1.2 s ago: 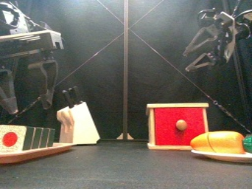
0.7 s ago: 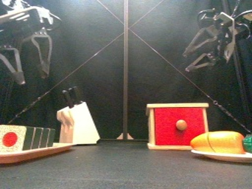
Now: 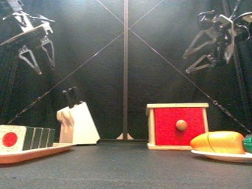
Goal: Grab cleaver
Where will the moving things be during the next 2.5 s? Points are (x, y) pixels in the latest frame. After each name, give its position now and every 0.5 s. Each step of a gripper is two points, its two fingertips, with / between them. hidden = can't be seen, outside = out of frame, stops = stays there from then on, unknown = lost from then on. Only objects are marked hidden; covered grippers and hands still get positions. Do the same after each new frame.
left gripper: (40, 74)/(54, 69) (52, 81)/(63, 77) (56, 88)/(67, 83) (56, 93)/(67, 89) (57, 97)/(68, 93) (61, 97)/(68, 94)

